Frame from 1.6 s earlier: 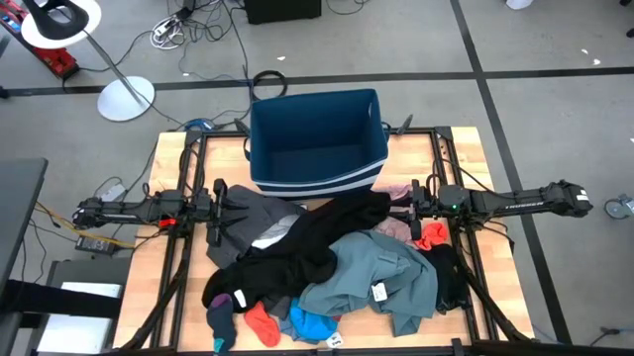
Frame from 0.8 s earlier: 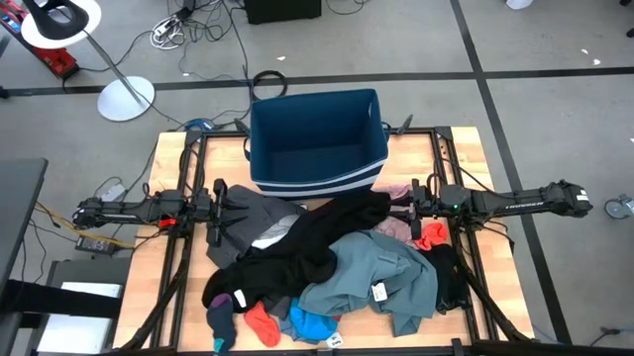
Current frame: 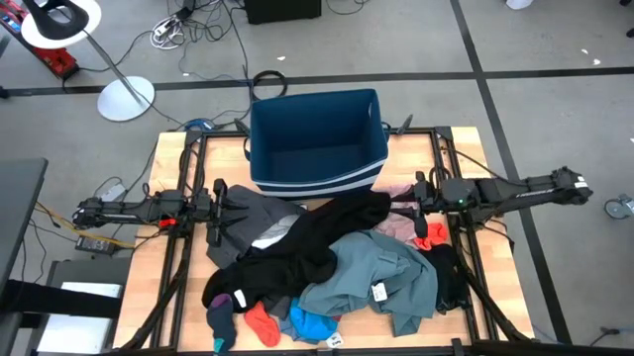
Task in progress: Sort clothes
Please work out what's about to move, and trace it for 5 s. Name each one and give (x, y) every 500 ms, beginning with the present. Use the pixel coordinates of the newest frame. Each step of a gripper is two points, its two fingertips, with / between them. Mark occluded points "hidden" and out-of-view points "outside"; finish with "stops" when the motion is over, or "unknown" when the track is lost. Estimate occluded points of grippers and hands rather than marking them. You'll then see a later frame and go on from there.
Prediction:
robot's right gripper: (389, 211)/(390, 202) (385, 224)/(384, 215) (380, 230)/(379, 221) (388, 248)/(387, 237) (391, 263)/(388, 248) (385, 273)/(382, 249) (394, 281)/(390, 258) (392, 279)/(389, 257) (392, 290)/(388, 267) (382, 278)/(379, 256) (369, 258)/(369, 245)

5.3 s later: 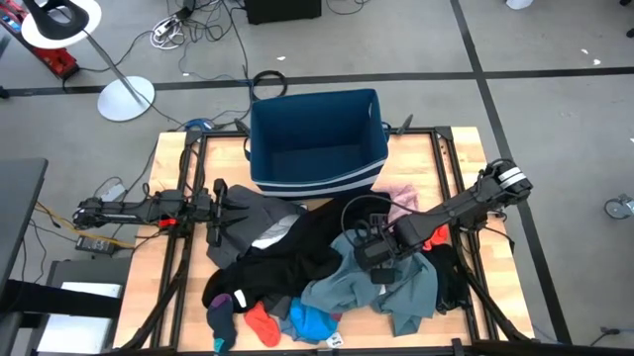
grey-blue trousers: (375, 278) (373, 268) (371, 258) (367, 242) (362, 201) (369, 170) (361, 181) (365, 212) (368, 227) stops
robot's right gripper: (369, 252)/(369, 250) (367, 239)/(367, 238) (354, 217)/(354, 216) (346, 169)/(346, 168) (349, 72)/(349, 71) (355, 12)/(355, 11) (311, 43)/(312, 43) (330, 109)/(330, 109) (330, 144)/(332, 140) (334, 138)/(341, 127) (363, 141)/(371, 129)

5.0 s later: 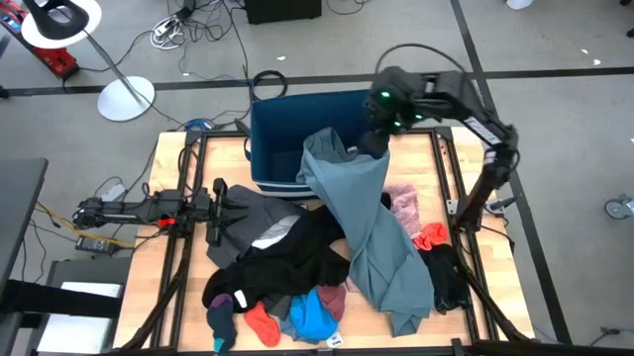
grey-blue trousers: (367, 224) (367, 224) (367, 224) (367, 224) (367, 224) (367, 224) (367, 224) (367, 223) (365, 218) (361, 211) (356, 204)
robot's right gripper: (363, 141)/(371, 129) (377, 186)/(383, 173) (403, 225)/(409, 214) (406, 248)/(412, 238) (399, 254)/(403, 246) (396, 254)/(401, 247) (398, 250)/(399, 249) (374, 232)/(374, 232) (358, 178)/(358, 178) (327, 103)/(327, 103) (308, 83)/(308, 83)

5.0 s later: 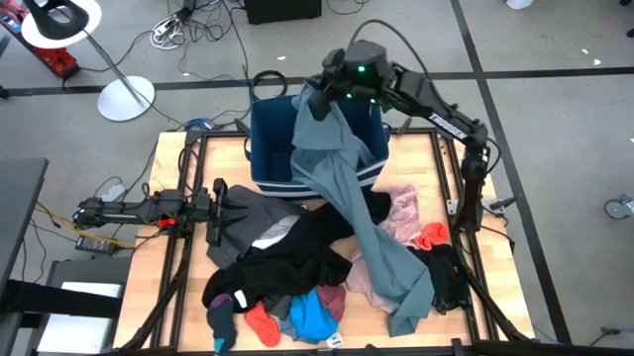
grey-blue trousers: (356, 204) (359, 213) (359, 213) (359, 213) (359, 213) (359, 213) (359, 213) (359, 213) stops
robot's right gripper: (308, 83)/(308, 83) (314, 121)/(316, 118) (337, 131)/(342, 123) (362, 183)/(366, 173) (375, 234)/(380, 223) (386, 259)/(392, 250) (373, 270)/(379, 262) (364, 276)/(369, 268) (349, 264)/(349, 264) (356, 264)/(357, 262) (358, 273)/(366, 261)

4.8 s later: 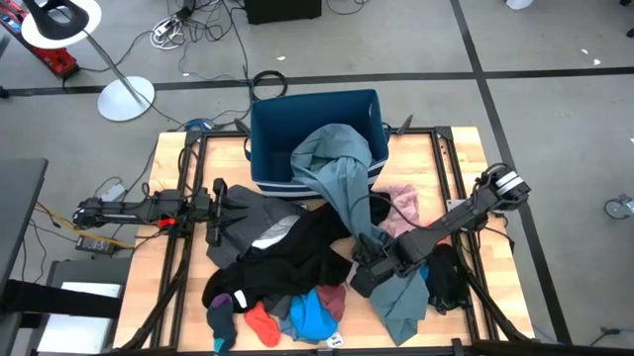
grey-blue trousers: (360, 218) (360, 218) (360, 219) (359, 216) (351, 204) (338, 181) (331, 163) (330, 159) (328, 154) stops
robot's right gripper: (358, 270)/(364, 261) (365, 264)/(374, 252) (361, 260)/(370, 250) (363, 256)/(363, 255) (352, 235)/(352, 235) (336, 170)/(336, 170) (330, 87)/(330, 87) (336, 72)/(336, 72) (333, 126)/(333, 125) (330, 136)/(335, 130) (336, 130)/(344, 119)

